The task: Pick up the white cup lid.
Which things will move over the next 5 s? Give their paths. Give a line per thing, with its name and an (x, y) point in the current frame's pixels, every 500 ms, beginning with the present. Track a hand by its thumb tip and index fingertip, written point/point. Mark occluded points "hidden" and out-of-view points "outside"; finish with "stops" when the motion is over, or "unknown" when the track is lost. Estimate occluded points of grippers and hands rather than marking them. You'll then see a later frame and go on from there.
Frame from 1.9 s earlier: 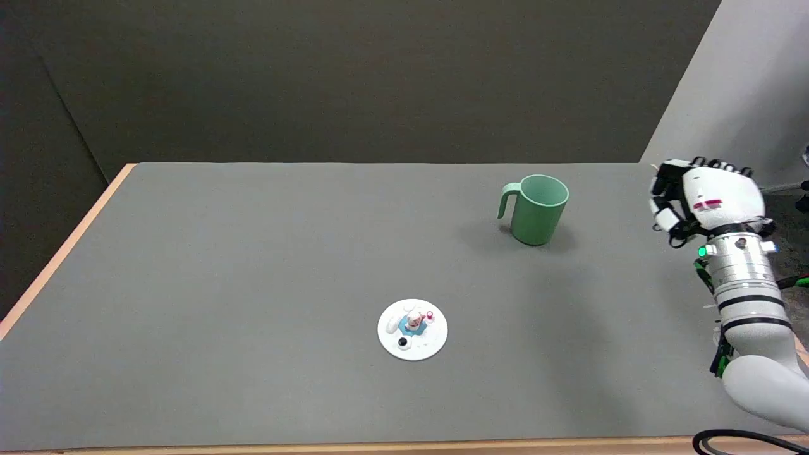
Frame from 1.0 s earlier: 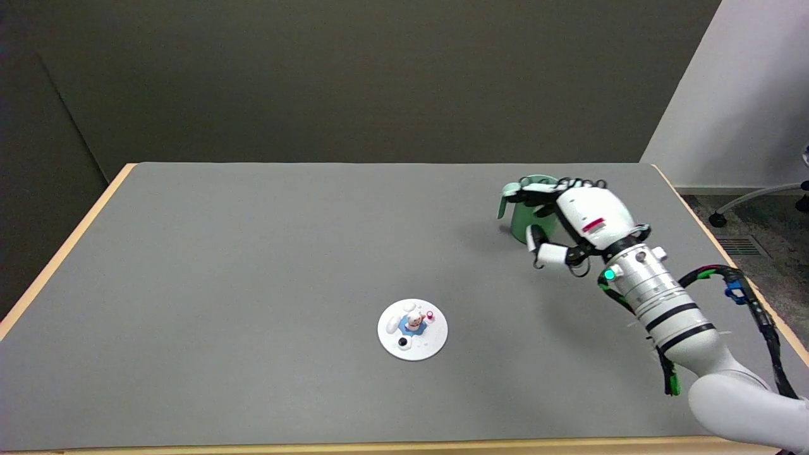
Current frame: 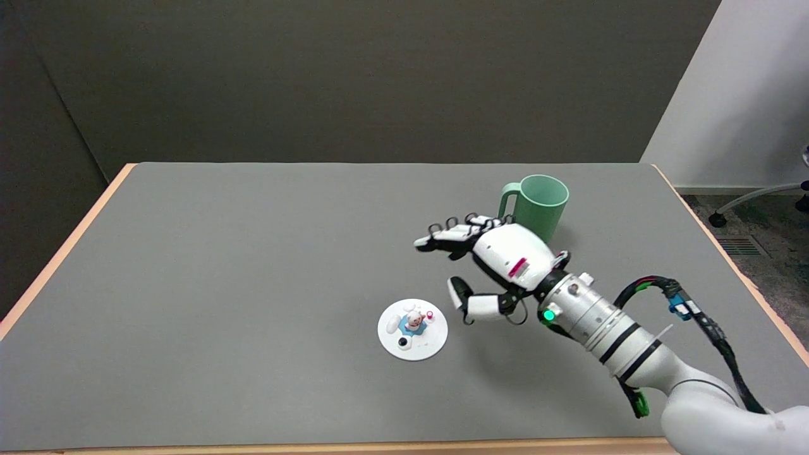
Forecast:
white robot hand: (453, 278)/(416, 245) (418, 310)/(378, 277) (417, 316)/(377, 289) (418, 322)/(380, 300) (430, 325)/(396, 305) (428, 327)/(394, 307) (427, 329)/(393, 309) (426, 331)/(396, 313) (426, 330)/(418, 324) stops

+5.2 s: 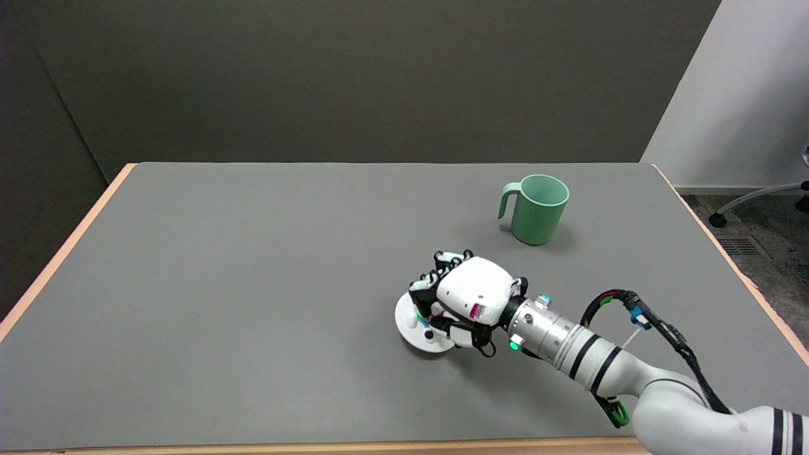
white cup lid: (429, 320) (432, 298) (441, 277) (441, 312) stops
white robot hand: (431, 320)/(425, 315) (436, 300)/(429, 294) (445, 278)/(439, 273) (454, 262)/(450, 255) (460, 252)/(450, 242) (464, 257)/(430, 234) (462, 272)/(430, 250) (457, 291)/(427, 268) (457, 302)/(427, 283) (457, 308)/(427, 291) (453, 314)/(437, 303)

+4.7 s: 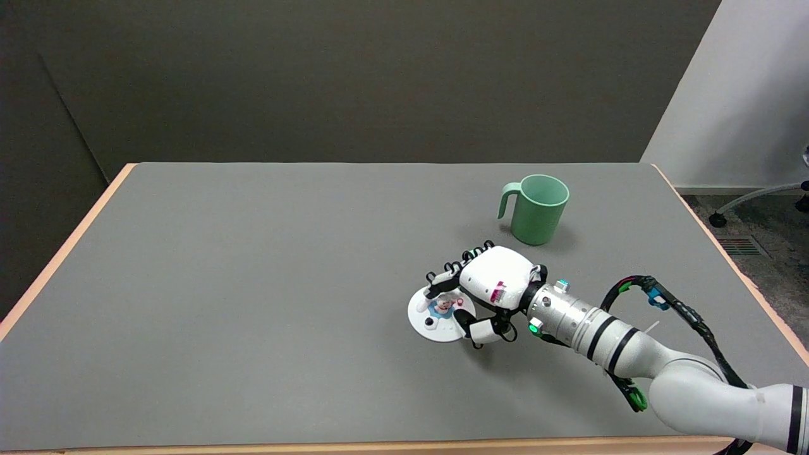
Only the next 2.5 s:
white cup lid: (441, 312) (449, 315) (451, 312) (450, 302) (450, 290) (453, 279)
white robot hand: (456, 311)/(426, 294) (451, 316)/(445, 308) (453, 313)/(449, 307) (452, 303)/(447, 297) (452, 292)/(447, 285) (456, 281)/(450, 274)

